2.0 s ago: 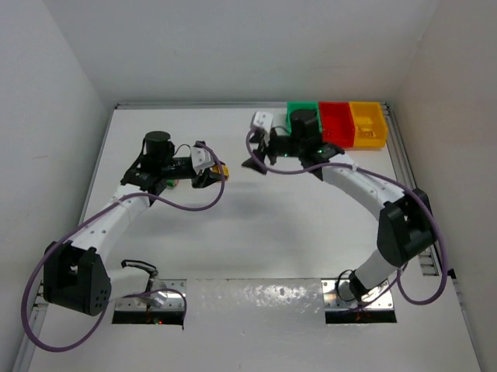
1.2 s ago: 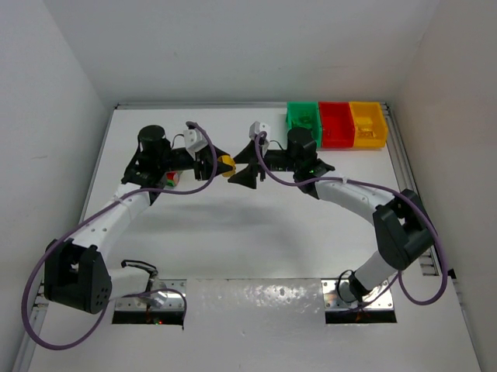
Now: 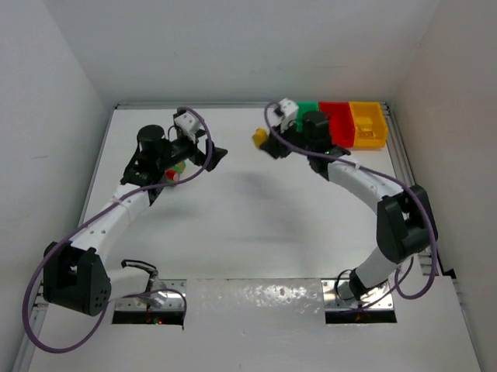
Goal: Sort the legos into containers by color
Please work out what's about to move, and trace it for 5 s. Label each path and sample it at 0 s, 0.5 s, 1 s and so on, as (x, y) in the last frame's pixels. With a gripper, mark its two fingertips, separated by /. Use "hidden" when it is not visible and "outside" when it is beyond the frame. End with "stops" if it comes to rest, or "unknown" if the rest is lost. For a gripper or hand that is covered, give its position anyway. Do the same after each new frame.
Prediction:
yellow rounded lego: (261, 139) hidden hidden hidden hidden (372, 125) stops
small green lego: hidden hidden hidden hidden hidden hidden hidden hidden (222, 162) (226, 171) (226, 174)
green rectangular lego brick: (178, 166) hidden hidden hidden hidden hidden hidden hidden hidden (209, 168) (209, 171)
red lego brick: (172, 177) (172, 177) hidden (172, 177) (172, 177) (172, 177) (174, 178) (184, 176) (201, 172) (204, 177) hidden
robot's left gripper: (206, 132)/(227, 151) (184, 150)/(210, 160) (175, 161)/(202, 171) (169, 168)/(191, 173) (155, 159)/(181, 166) (162, 165)/(185, 174) (167, 170)/(183, 176) (178, 170)/(190, 175) (211, 155)/(214, 167) (215, 165)/(214, 179) (216, 166)/(215, 180)
robot's right gripper: (262, 146)/(267, 141) (357, 114)/(364, 114) (372, 113)/(380, 114) (367, 117)/(382, 116) (364, 111)/(381, 111) (347, 130)/(366, 129) (339, 128)/(358, 126) (322, 127)/(341, 122) (252, 166)/(257, 149) (233, 183)/(235, 164) (225, 179)/(228, 164)

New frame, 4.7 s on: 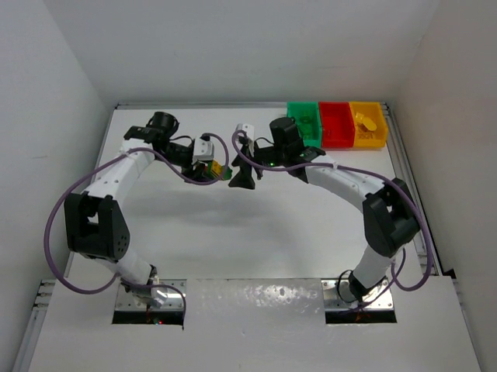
small green lego: (226, 174) (225, 174) (232, 171) (245, 167) hidden (296, 133) hidden hidden (300, 137) (300, 137) hidden
yellow striped lego brick: (217, 169) (217, 169) (216, 173) (216, 178) (217, 173) (218, 171) (220, 172) (220, 174) (219, 174) (243, 156) (270, 133)
green rectangular lego brick: (209, 170) (209, 171) (209, 175) (208, 178) (210, 173) (210, 172) (212, 173) (211, 175) (211, 176) (221, 192) (241, 226)
robot's left gripper: (216, 166)/(214, 180) (216, 165)/(215, 179) (218, 172)/(216, 186) (211, 177)/(211, 190) (211, 170)/(213, 183) (211, 169)/(213, 181) (214, 170)/(215, 183) (217, 172)/(216, 186) (217, 171)/(216, 184) (213, 185)/(213, 188) (212, 191)/(212, 192)
robot's right gripper: (229, 183)/(231, 165) (225, 175)/(226, 168) (230, 182)/(231, 175) (251, 161)/(254, 155) (299, 107)/(306, 106) (296, 114)/(315, 112) (260, 138)/(271, 122) (226, 184)/(228, 163) (220, 180)/(220, 175) (247, 162)/(249, 156) (288, 132)/(294, 128)

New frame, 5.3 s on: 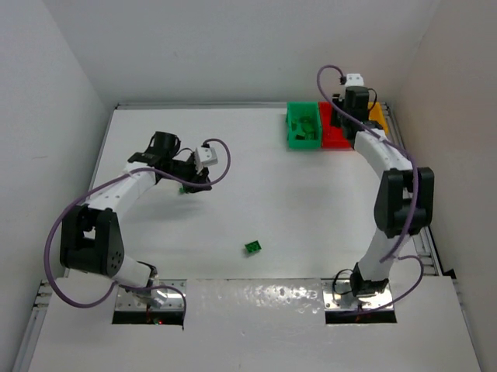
green rectangular lego brick: (252, 247) (259, 261) (260, 263) (260, 263) (260, 263) (260, 263) (260, 263) hidden hidden hidden hidden
robot's left gripper: (211, 183)/(212, 188) (205, 183)/(210, 194) (203, 186)/(210, 196) (203, 184)/(210, 195) (202, 183)/(209, 194) (176, 171)/(193, 176) (149, 180)/(170, 185) (137, 175)/(159, 178) (138, 174)/(160, 177) (140, 173)/(162, 176) (141, 183)/(161, 186)
robot's right gripper: (334, 116)/(342, 116) (359, 116)/(366, 116) (368, 113)/(375, 114) (364, 115)/(379, 115) (354, 109)/(374, 111) (286, 145)/(310, 144) (269, 217)/(294, 214) (253, 256)/(280, 251) (258, 260)/(264, 259) (269, 193)/(277, 193) (299, 102)/(306, 103)

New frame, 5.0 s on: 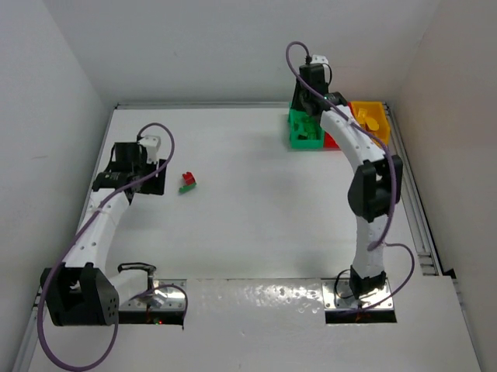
red lego brick: (189, 179) (189, 179) (189, 179) hidden hidden hidden hidden (196, 177) (196, 177) (197, 177) (204, 168)
robot's left gripper: (141, 184)/(161, 186) (154, 181)/(177, 191) (168, 179)/(186, 192) (181, 178)/(189, 189) (183, 180)/(189, 194) (189, 186)/(190, 190) (176, 166)/(182, 182) (183, 171)/(184, 190) (189, 171)/(190, 186) (192, 180)/(191, 186) (197, 168)/(199, 174)
robot's right gripper: (299, 102)/(306, 103) (300, 122)/(307, 123) (298, 114)/(314, 116) (301, 99)/(318, 100) (301, 104)/(319, 106) (304, 101)/(322, 103) (306, 108)/(325, 109) (308, 111)/(328, 111) (310, 112)/(330, 113) (311, 113)/(331, 113) (275, 143)/(292, 139)

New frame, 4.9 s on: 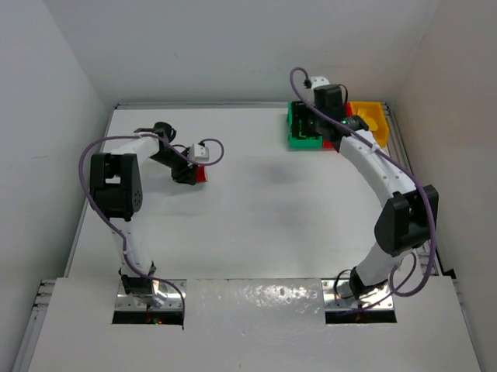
red lego brick: (200, 174) (217, 148) (217, 144) (216, 146) (216, 146) (216, 147) (228, 143) (273, 127) (329, 112) (332, 122) (330, 128)
robot's left gripper: (196, 177)/(196, 183) (210, 156)/(215, 160) (212, 154)/(216, 157) (213, 157)/(217, 162) (214, 160)/(218, 164) (213, 160)/(217, 164) (209, 170)/(214, 174) (209, 170)/(214, 173) (209, 167)/(214, 171) stops
robot's right gripper: (292, 129)/(312, 127) (229, 164)/(244, 156) (217, 161)/(232, 153) (216, 158)/(229, 149) (215, 155)/(226, 146) (220, 152)/(223, 150) (223, 146)/(228, 143) (283, 129)/(289, 129) (336, 104)/(342, 105) (333, 113)/(341, 115) (328, 108)/(344, 109)

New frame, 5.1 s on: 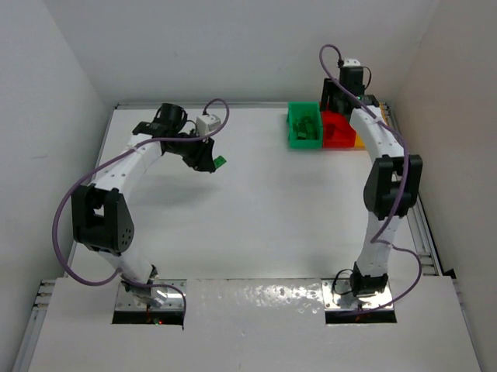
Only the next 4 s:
flat green lego plate: (218, 162) (232, 140) (297, 114) (308, 124) stops
robot's left gripper: (212, 165)/(216, 169) (226, 140)/(230, 146) (289, 116)/(294, 121) (302, 117)/(307, 121) (296, 112)/(311, 122) (286, 100)/(304, 111) (162, 129)/(192, 144) (147, 179)/(178, 186) (144, 178)/(176, 183)
robot's right gripper: (324, 106)/(342, 107) (280, 142)/(297, 140) (325, 183)/(345, 185) (334, 200)/(354, 203) (335, 203)/(357, 206) (333, 202)/(361, 207) (346, 211)/(375, 222) (350, 214)/(376, 228) (351, 214)/(376, 229)

